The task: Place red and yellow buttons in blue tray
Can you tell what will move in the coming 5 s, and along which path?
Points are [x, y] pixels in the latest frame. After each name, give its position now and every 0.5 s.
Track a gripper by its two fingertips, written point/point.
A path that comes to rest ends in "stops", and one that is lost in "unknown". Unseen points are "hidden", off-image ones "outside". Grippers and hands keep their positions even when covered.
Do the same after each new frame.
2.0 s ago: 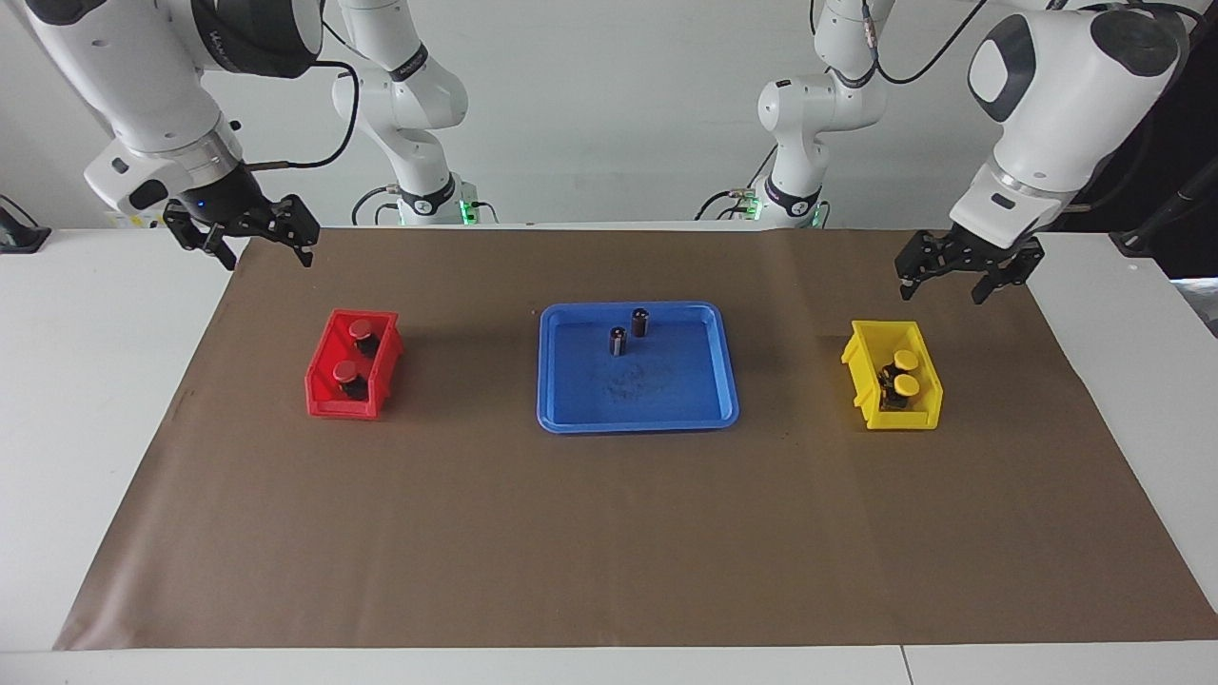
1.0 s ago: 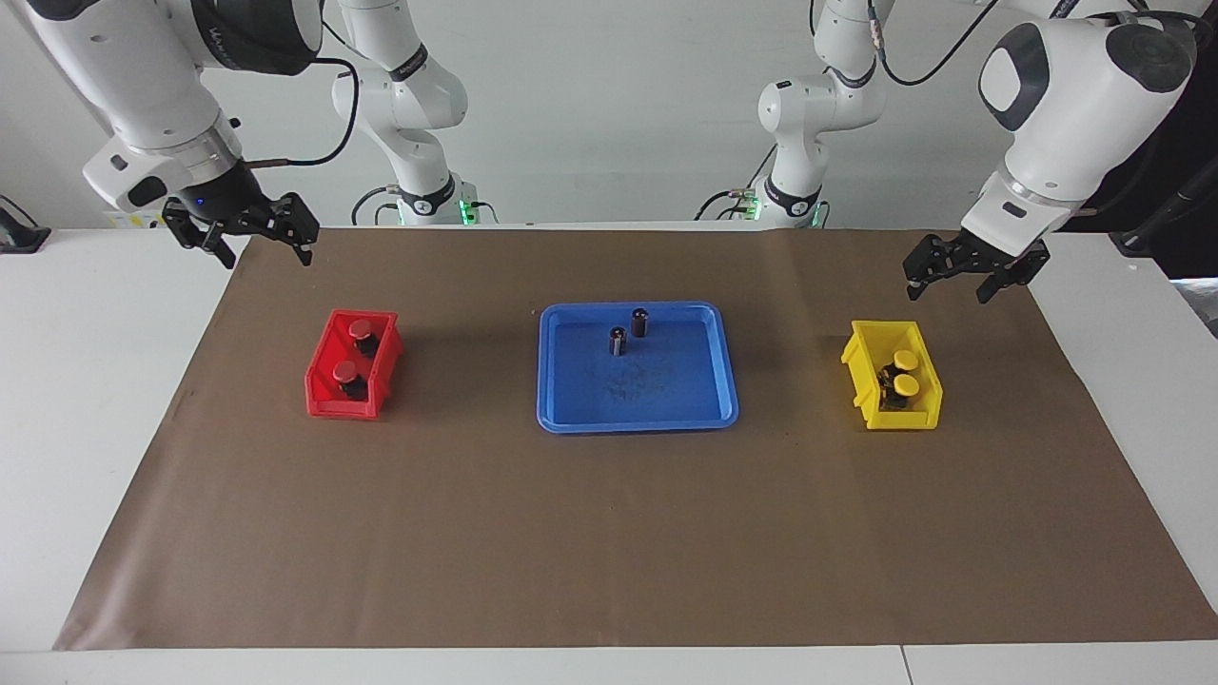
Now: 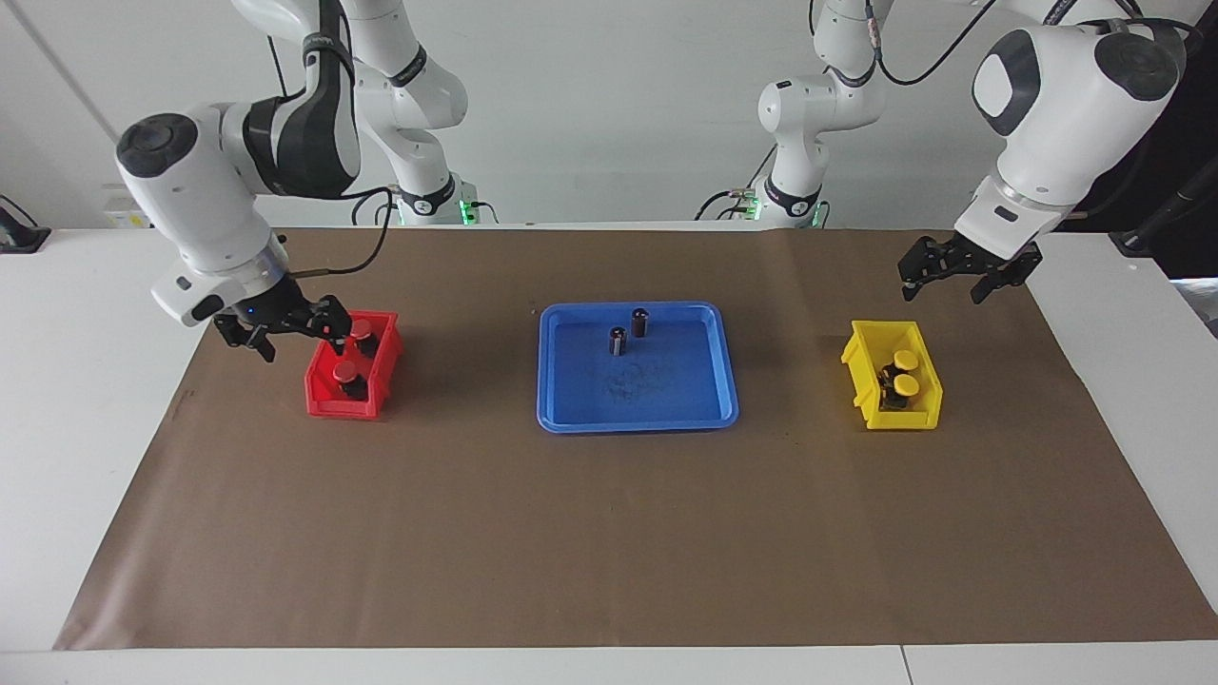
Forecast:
red push button: [350, 379] [350, 379] [350, 379] [350, 379] [350, 379] [343, 376] [396, 369] [519, 369] [604, 381] [614, 384] [613, 388]
robot's left gripper: [912, 296]/[976, 297] [911, 296]/[974, 298] [904, 293]/[967, 295] [904, 293]/[967, 294] [904, 293]/[967, 294] [890, 309]/[950, 310] [894, 336]/[950, 338] [896, 363]/[942, 366] [888, 364]/[933, 366] stops
robot's right gripper: [273, 357]/[338, 353] [303, 367]/[344, 364] [319, 376]/[358, 372] [325, 377]/[359, 374] [329, 377]/[358, 373] [327, 375]/[352, 372] [346, 356]/[375, 351] [522, 363]/[550, 359] [591, 379]/[616, 376] stops

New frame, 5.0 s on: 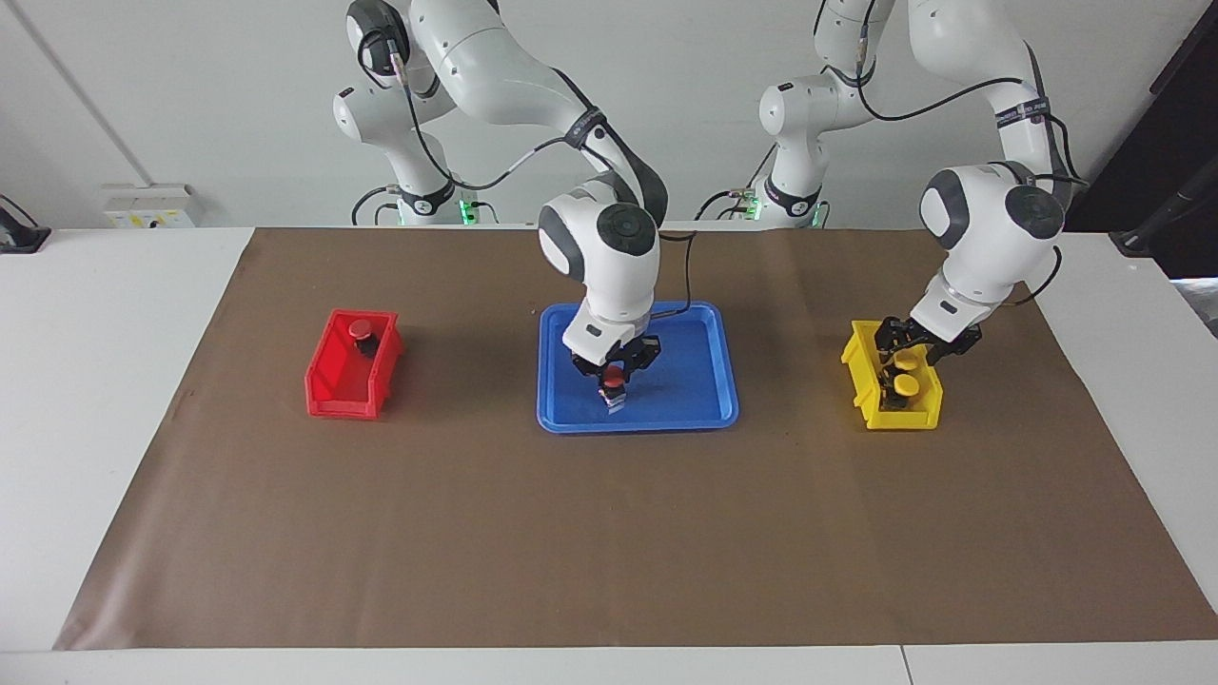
yellow push button: [900, 367] [900, 367] [900, 367] [900, 367] [899, 367] [910, 349] [820, 355] [704, 367] [674, 376] [661, 389] [660, 390]
robot's left gripper: [886, 361]/[930, 363] [883, 360]/[926, 362] [881, 360]/[921, 362] [885, 362]/[916, 364] [884, 362]/[914, 363] [901, 348]/[924, 350] [801, 301]/[826, 303] [693, 358]/[716, 360] [660, 367]/[682, 372] [650, 383]/[672, 389] [643, 355]/[684, 364]
robot's right gripper: [600, 382]/[623, 380] [593, 380]/[630, 375] [475, 355]/[518, 352] [340, 320]/[377, 319] [315, 329]/[348, 328] [334, 333]/[365, 330] [339, 335]/[368, 333] stops

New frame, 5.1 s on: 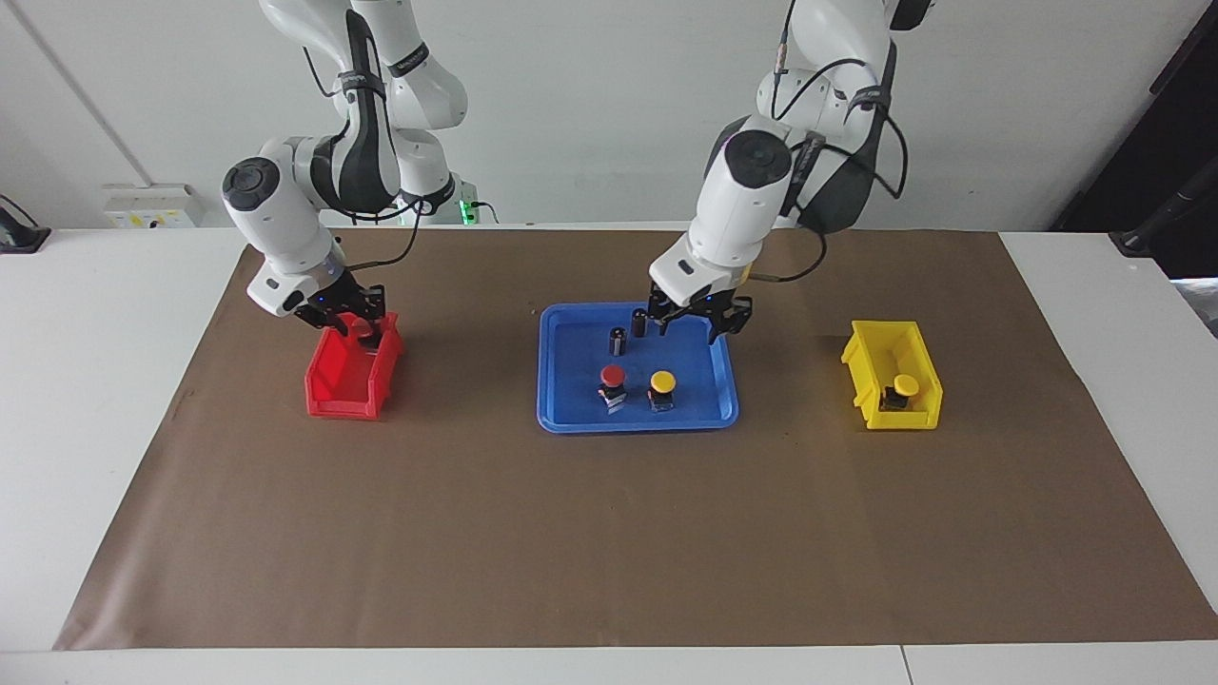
red push button: [363, 339] [363, 338] [356, 333] [464, 343] [542, 375] [559, 383] stops
yellow push button: [900, 392] [900, 392] [900, 392] [900, 392] [900, 392] [900, 392] [900, 392] [900, 392] [900, 392] [848, 368] [784, 345]
robot's left gripper: [667, 331]/[712, 339] [862, 308]/[921, 309] [909, 355]/[956, 355] [894, 385]/[934, 384] [900, 386]/[939, 385] [894, 387]/[932, 385] [892, 388]/[926, 387] [887, 392]/[918, 390] [891, 393]/[913, 392] [890, 333]/[917, 333] [771, 347]/[796, 346]
robot's right gripper: [346, 334]/[376, 329] [352, 333]/[376, 329] [343, 329]/[366, 325] [426, 330]/[453, 327] [536, 371]/[561, 370] [549, 380]/[573, 379] [556, 381]/[579, 379] [535, 381]/[586, 378] [384, 334]/[450, 339] [236, 265]/[305, 273] [209, 262]/[277, 269]

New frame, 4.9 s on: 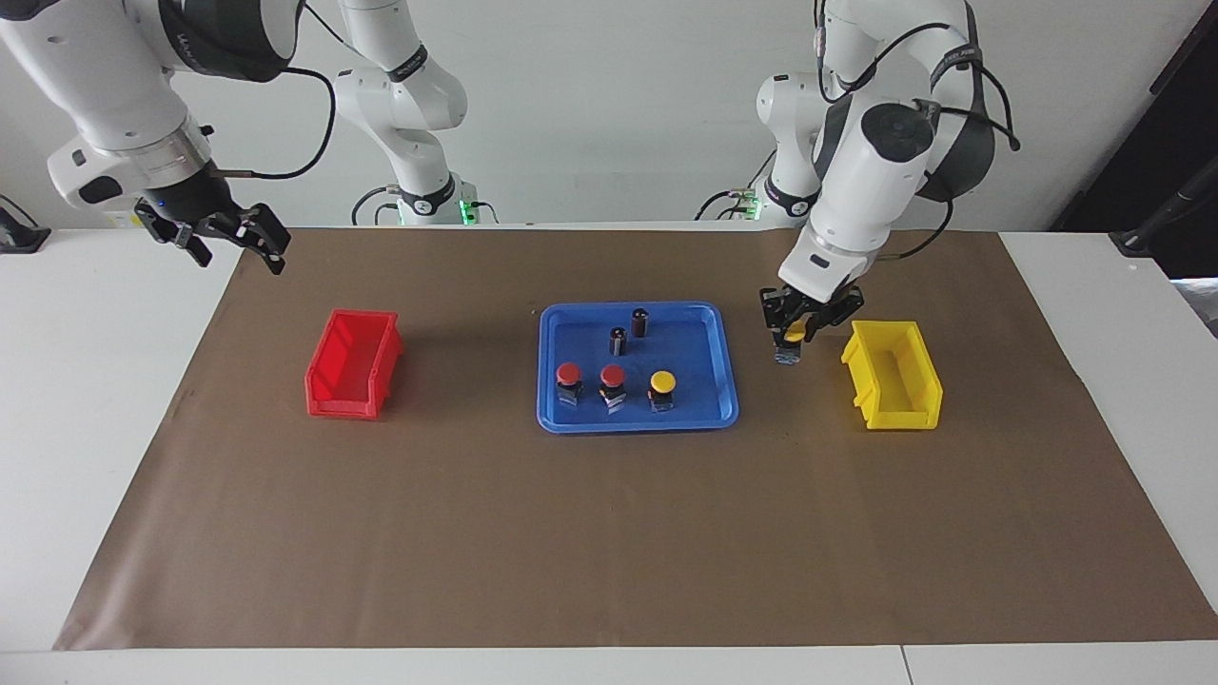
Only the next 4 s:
yellow push button: [790, 342] [746, 358] [706, 374] [697, 386] stops
robot's left gripper: [779, 340]/[805, 339] [737, 359]/[762, 360] [691, 372]/[714, 372] [686, 385]/[709, 384] [688, 386]/[710, 385] [685, 386]/[712, 385] [686, 368]/[716, 366] [789, 301]/[847, 299] [904, 304]/[968, 308]
robot's right gripper: [207, 261]/[275, 269] [222, 263]/[291, 268] [226, 255]/[294, 260] [226, 255]/[294, 260] [227, 255]/[294, 260] [227, 255]/[295, 260] [227, 255]/[295, 260] [233, 257]/[302, 262] [239, 260]/[309, 263]

